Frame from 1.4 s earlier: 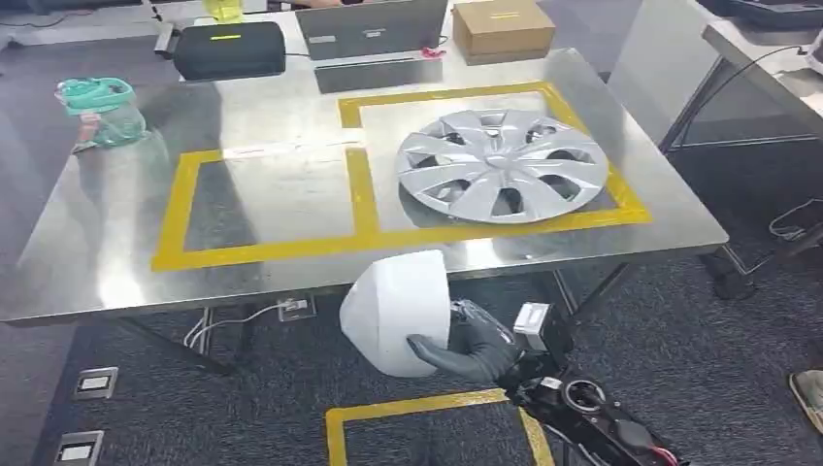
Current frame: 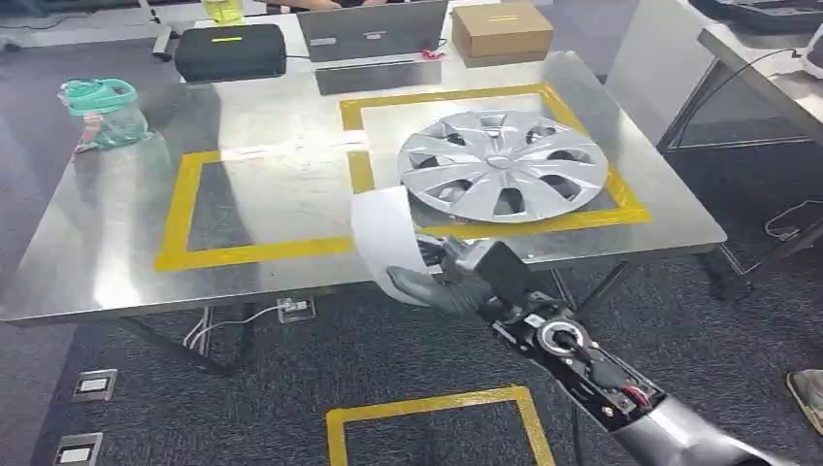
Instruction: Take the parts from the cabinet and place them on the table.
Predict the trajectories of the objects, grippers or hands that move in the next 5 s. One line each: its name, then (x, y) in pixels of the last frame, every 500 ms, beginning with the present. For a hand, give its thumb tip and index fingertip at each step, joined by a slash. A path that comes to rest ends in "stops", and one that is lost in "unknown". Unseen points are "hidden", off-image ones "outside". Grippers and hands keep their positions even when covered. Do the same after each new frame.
white curved mirror cover: (391, 246) (353, 218) (324, 196) (335, 198) (360, 201) (384, 199) (406, 195) (428, 189) (449, 182) (477, 176) (515, 175)
right robot hand: (388, 270)/(397, 238) (346, 240)/(362, 207) (314, 215)/(334, 183) (326, 215)/(343, 186) (349, 216)/(367, 189) (371, 212)/(390, 186) (391, 204)/(413, 179) (411, 198)/(436, 174) (432, 193)/(457, 170) (460, 186)/(487, 165) (498, 182)/(529, 162)
human hand on the right: outside outside outside outside outside outside outside outside (28, 161)/(53, 163) (39, 153)/(63, 156) (47, 148)/(70, 152)

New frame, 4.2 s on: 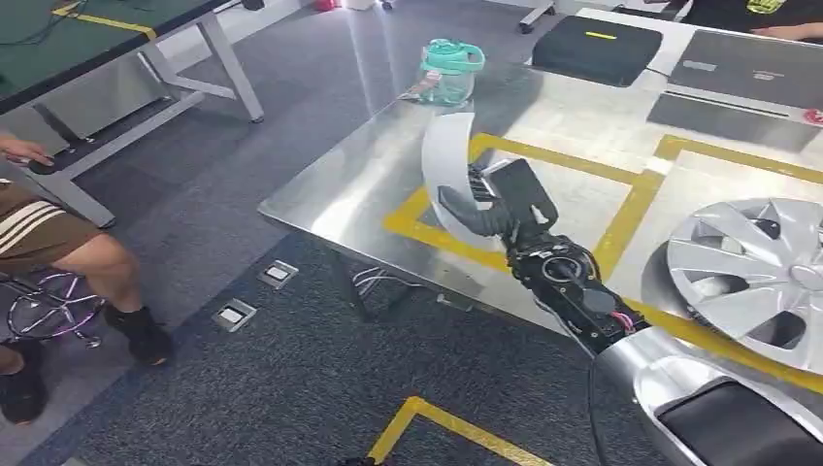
white curved mirror cover: (458, 179) (490, 175) (534, 177) (559, 178) (578, 178) (589, 181) (569, 196) (549, 211) (534, 225) (519, 238) (521, 241)
right robot hand: (440, 191)/(465, 169) (473, 183)/(502, 162) (517, 182)/(548, 163) (540, 182)/(571, 164) (557, 182)/(587, 165) (567, 186)/(596, 169) (549, 203)/(570, 185) (531, 220)/(545, 201) (545, 210)/(551, 187) (559, 201)/(557, 174) (557, 175)/(571, 145)
human hand on the right: (28, 161)/(53, 163) (45, 148)/(70, 152) stops
second person's hand: outside outside outside outside outside (697, 14)/(687, 23) (710, 17)/(700, 27) (723, 21)/(714, 31) (749, 12)/(742, 23) (775, 4)/(770, 15) outside

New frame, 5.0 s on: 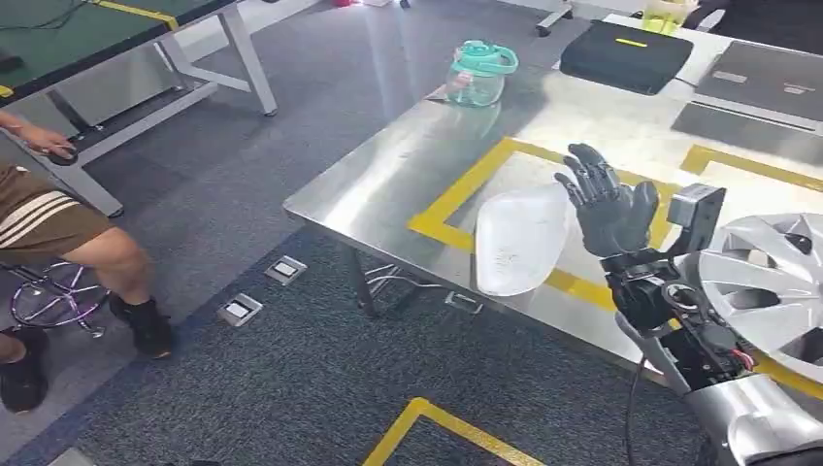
white curved mirror cover: (521, 241) (518, 241) (558, 255) (597, 269) (637, 283) (706, 326) (764, 359) hidden hidden hidden hidden
right robot hand: (557, 175)/(571, 145) (450, 206)/(453, 178) (393, 240)/(391, 212) (336, 275)/(329, 247) (279, 309)/(267, 282) (293, 307)/(285, 280) (309, 302)/(303, 277) (398, 291)/(394, 268) (495, 283)/(495, 261) (544, 293)/(551, 266) (561, 293)/(570, 267)
human hand on the left: outside outside outside outside outside outside (157, 1)/(174, 8) (195, 2)/(215, 12) (261, 3)/(283, 18) (379, 12)/(400, 28) (436, 45)/(452, 61)
human hand on the right: (49, 152)/(71, 156) (50, 152)/(72, 157) (101, 139)/(121, 145) (152, 127)/(171, 132) (203, 115)/(220, 120) (300, 104)/(314, 110) (385, 103)/(398, 110) (462, 106)/(475, 116) (548, 114)/(559, 126) (660, 133)/(669, 148) (715, 147)/(721, 162)

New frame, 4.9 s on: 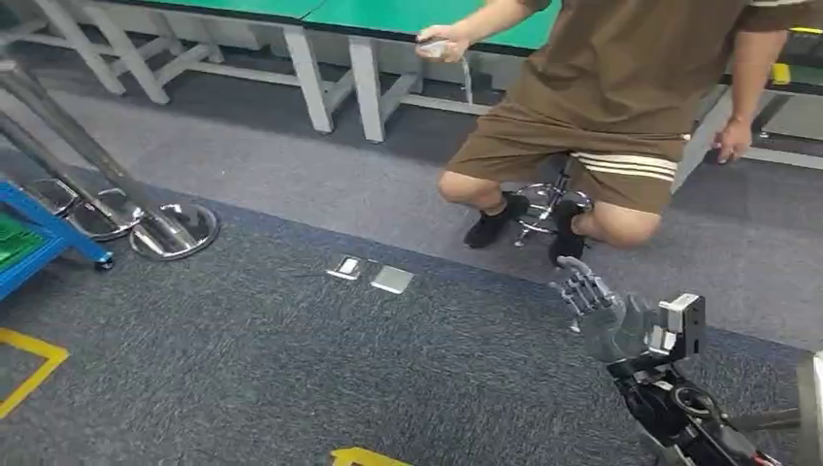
right robot hand: (550, 284)/(559, 259) (603, 328)/(612, 301) (643, 367)/(648, 338) (657, 399)/(661, 370) (664, 431)/(671, 407) outside outside outside outside outside outside
human hand on the left: (418, 36)/(435, 53) (507, 79)/(522, 91) (601, 118)/(616, 127) (656, 136)/(670, 144) outside outside outside outside outside outside outside

